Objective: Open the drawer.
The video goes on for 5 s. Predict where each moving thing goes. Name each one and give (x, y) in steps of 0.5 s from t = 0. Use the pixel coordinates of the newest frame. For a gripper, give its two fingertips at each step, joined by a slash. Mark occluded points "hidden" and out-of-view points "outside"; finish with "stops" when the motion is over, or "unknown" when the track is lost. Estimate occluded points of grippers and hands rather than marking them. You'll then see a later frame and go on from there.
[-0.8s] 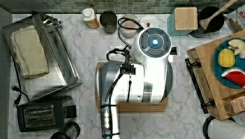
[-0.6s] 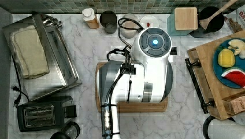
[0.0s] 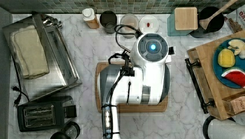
wooden drawer with black handle: (229, 76) (229, 76) (229, 76) (229, 76) (229, 76) (229, 76) (229, 76) (229, 76) (229, 76) (229, 76) (223, 78)
gripper: (147, 69)/(131, 59) (154, 76)/(135, 74) (164, 75)/(146, 78) (184, 77)/(166, 80) (206, 83)/(187, 86) (209, 78)/(190, 83) (205, 79)/(188, 85) (201, 82)/(185, 88) (200, 82)/(185, 88) (200, 84)/(185, 89) (197, 87)/(182, 94)

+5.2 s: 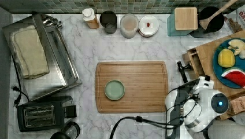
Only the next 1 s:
wooden drawer with black handle: (221, 79) (206, 84) (190, 89)
gripper: (193, 89)/(178, 95) (177, 93)/(163, 99) (161, 98)/(146, 103)

